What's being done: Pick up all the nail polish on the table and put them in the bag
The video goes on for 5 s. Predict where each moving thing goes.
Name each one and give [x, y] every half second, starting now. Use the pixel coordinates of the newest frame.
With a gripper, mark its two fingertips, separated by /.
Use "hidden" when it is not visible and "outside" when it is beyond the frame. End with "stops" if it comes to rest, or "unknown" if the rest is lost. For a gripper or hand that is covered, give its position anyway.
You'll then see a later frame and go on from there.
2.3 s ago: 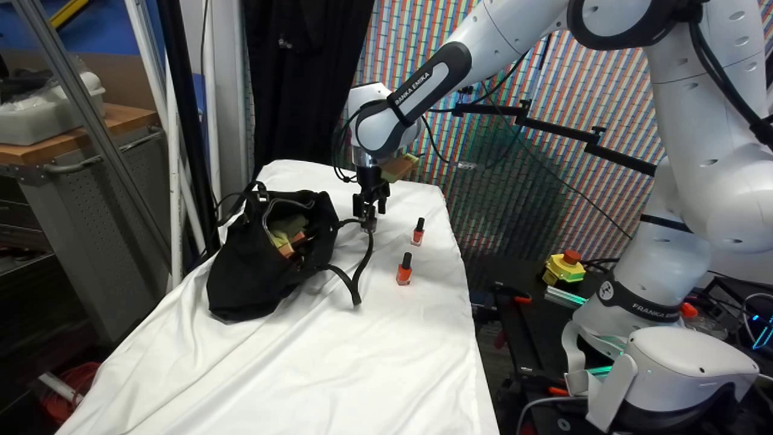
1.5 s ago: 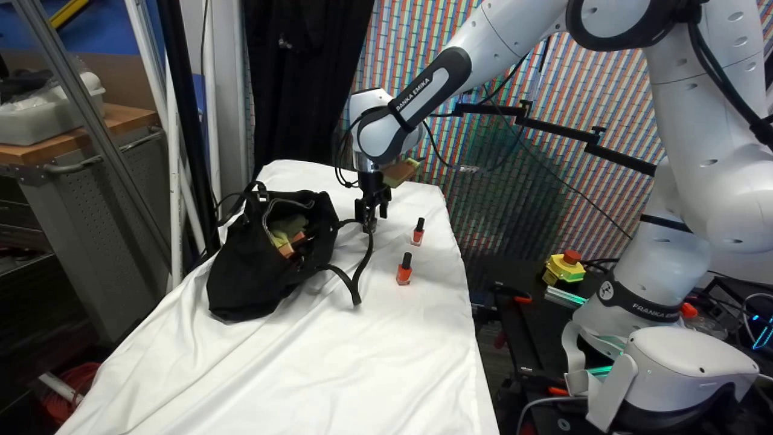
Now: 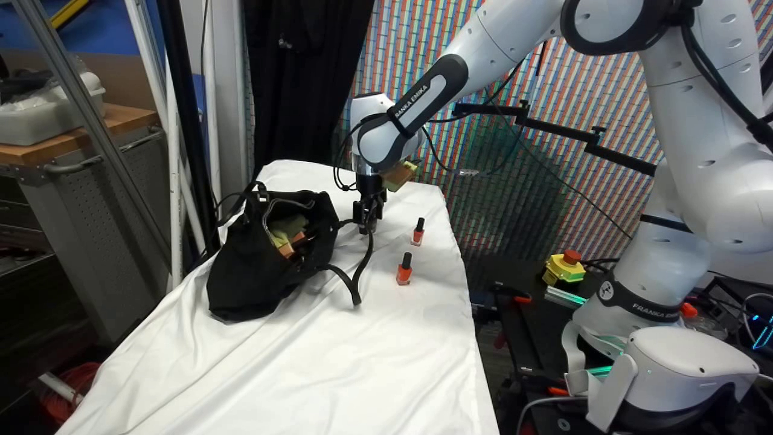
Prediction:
dark mauve nail polish bottle: [371, 220] [371, 220] [371, 220] [371, 220] [374, 212] [365, 201] [329, 212] [297, 231] [281, 240] hidden hidden
gripper: [379, 218]/[365, 233] [378, 218]/[366, 233] [375, 223]/[368, 233] [374, 225]/[369, 232] [382, 222]/[378, 229] [371, 203]/[367, 212] [337, 213]/[333, 224] [304, 229]/[297, 241] [292, 234]/[281, 252] [300, 222]/[282, 248] [337, 204]/[324, 228]

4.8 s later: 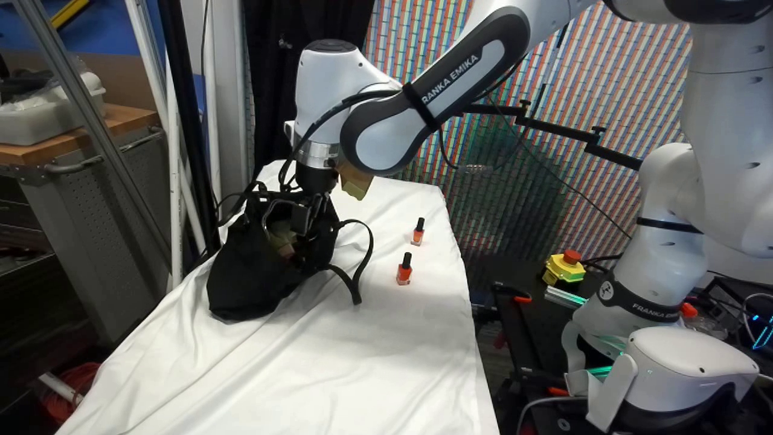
gripper: [318, 213]/[303, 239] [367, 196]/[356, 220] [402, 215]/[397, 241] [416, 233]/[417, 261] [410, 243]/[414, 272] [404, 249]/[409, 277] [398, 252]/[406, 279] [396, 259]/[405, 285] stops

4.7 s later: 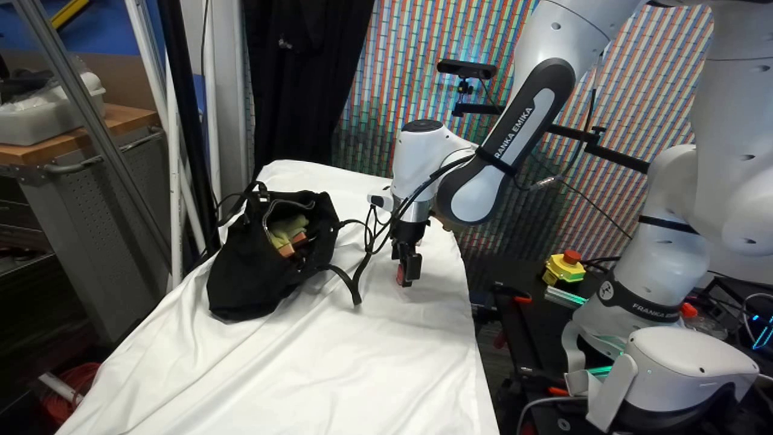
orange-red nail polish bottle: [405, 269] [405, 268] [405, 267] [397, 255] [385, 236] [340, 220] [310, 224] [296, 231] [294, 234] stops
gripper: [395, 259]/[406, 284] [395, 262]/[405, 284] [398, 270]/[403, 281] [403, 265]/[408, 276] [379, 236]/[381, 248] [339, 219]/[336, 231] [314, 220]/[307, 232] [298, 227]/[289, 238] [292, 226]/[281, 236] [300, 218]/[279, 238] [329, 200]/[309, 225]

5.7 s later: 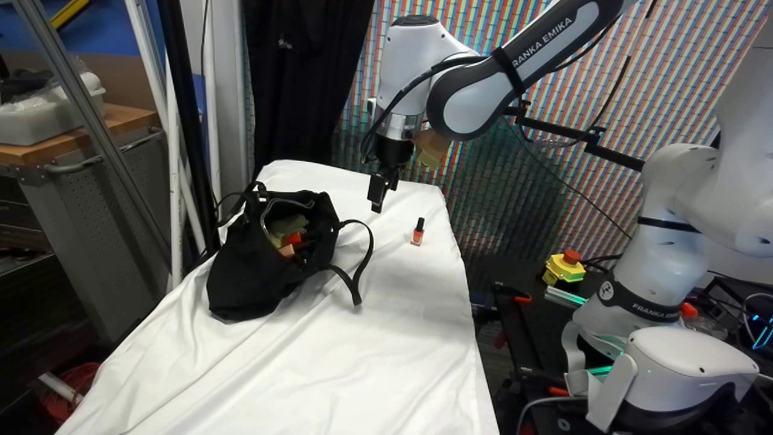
gripper: [391, 189]/[377, 210] [417, 196]/[405, 215] [428, 205]/[419, 224] [434, 215]/[428, 234] [429, 221]/[425, 239] [427, 226]/[425, 244] [424, 231]/[422, 248] [423, 233]/[421, 250] [423, 232]/[421, 249] [423, 233]/[421, 249] [423, 239]/[422, 249]

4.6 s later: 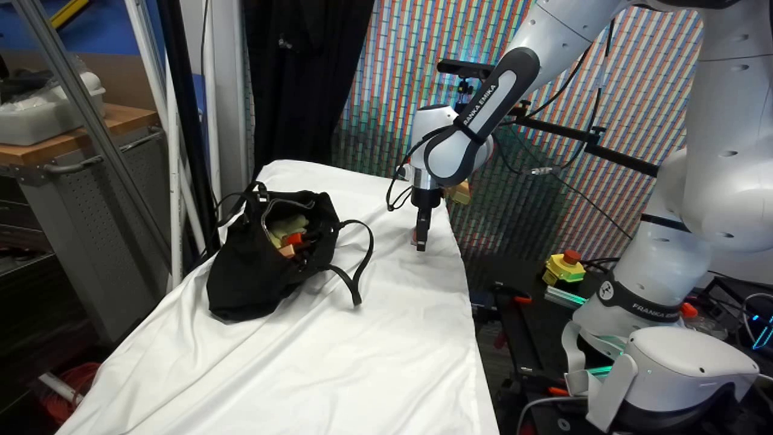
coral red nail polish bottle: [418, 232] [415, 234] [412, 235] [391, 229] [357, 217] [324, 203] [308, 202] [298, 207] [294, 223] [290, 238] [289, 248]
gripper: [423, 234]/[421, 250] [423, 240]/[422, 248] [422, 241]/[421, 248] [398, 235]/[398, 244] [361, 221]/[361, 231] [329, 206]/[329, 217] [309, 194]/[310, 207] [304, 210]/[306, 223] [300, 220]/[303, 233] [291, 219]/[293, 236] [291, 207]/[291, 238]

